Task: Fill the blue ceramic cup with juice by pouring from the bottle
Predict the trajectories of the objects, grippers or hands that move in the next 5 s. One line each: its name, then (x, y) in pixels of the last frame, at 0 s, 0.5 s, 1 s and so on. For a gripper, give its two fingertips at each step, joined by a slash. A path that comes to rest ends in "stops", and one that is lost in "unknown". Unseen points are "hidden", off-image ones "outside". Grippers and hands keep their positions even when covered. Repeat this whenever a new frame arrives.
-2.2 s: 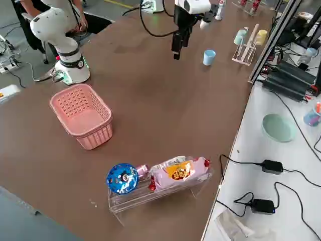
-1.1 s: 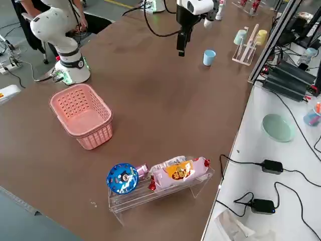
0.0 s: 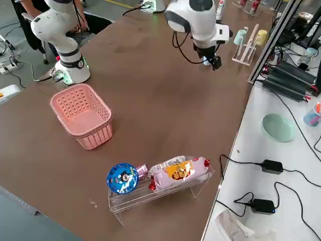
robot's left gripper: outside outside outside outside outside/(227, 3) (218, 1)/(227, 5) (218, 4)/(227, 8) (219, 5)/(227, 9) (216, 7)/(225, 11) (216, 7)/(223, 10) (219, 7)/(223, 8)
robot's right gripper: (214, 68)/(202, 58) (218, 71)/(206, 63) (214, 66)/(203, 59) (211, 67)/(200, 60) (210, 69)/(200, 62) (212, 66)/(202, 59) (211, 68)/(201, 61) (213, 66)/(203, 60) (211, 67)/(201, 60) (211, 66)/(201, 60) (208, 64)/(199, 57)

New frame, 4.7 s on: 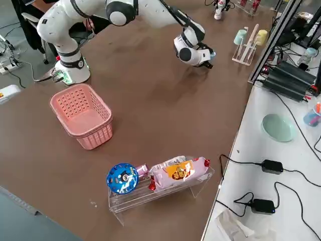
white juice bottle with pink label: (220, 8) (223, 8) (226, 8) (228, 12) (229, 17) (229, 22) (227, 27) (225, 32) (224, 32) (223, 33) (222, 33)
robot's left gripper: (217, 8)/(222, 10) (220, 5)/(224, 7) (222, 7)/(226, 9) (223, 14)/(228, 17) (225, 20)/(230, 23) (226, 27)/(231, 29) (222, 34)/(227, 36) (221, 38)/(227, 39) (219, 41)/(225, 42) stops

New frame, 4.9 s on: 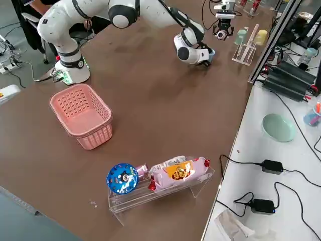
white juice bottle with pink label: (222, 33) (221, 35) (219, 36) (219, 36) (219, 36) (218, 37) stops

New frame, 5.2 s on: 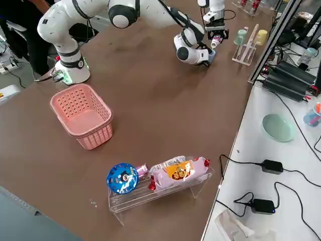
white juice bottle with pink label: (217, 39) (217, 38) (219, 35) (221, 31) (224, 26) (226, 18) (228, 9) (230, 1) (224, 1) (221, 2) (218, 4)
robot's left gripper: (216, 44)/(222, 44) (216, 44)/(221, 44) (213, 46)/(218, 46) (216, 44)/(221, 43) (220, 35)/(226, 35) (223, 23)/(228, 24) (226, 11)/(231, 13) (226, 4)/(231, 5) (220, 3)/(224, 4) (218, 1)/(222, 2) (215, 2)/(219, 3)
robot's right gripper: (209, 64)/(202, 58) (209, 63)/(203, 58) (209, 63)/(203, 58) (210, 63)/(203, 57) (211, 64)/(202, 57) (211, 64)/(203, 57) (217, 64)/(207, 57) (224, 68)/(212, 63) (229, 66)/(216, 62) (228, 62)/(217, 55) (230, 60)/(218, 52)

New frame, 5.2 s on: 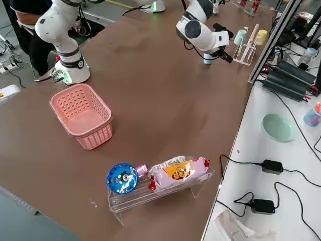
robot's left gripper: (215, 2)/(219, 3) (215, 3)/(220, 5) (215, 5)/(221, 6) (214, 3)/(224, 5) (215, 2)/(225, 4) (213, 1)/(222, 3) outside/(223, 1) outside outside outside outside
robot's right gripper: (230, 60)/(218, 53) (229, 63)/(218, 54) (222, 63)/(220, 50) (210, 67)/(213, 53) (204, 55)/(209, 41) (194, 53)/(201, 40) (166, 36)/(177, 24) (155, 50)/(168, 38) (152, 51)/(165, 40) (151, 42)/(162, 31) (151, 32)/(162, 22)

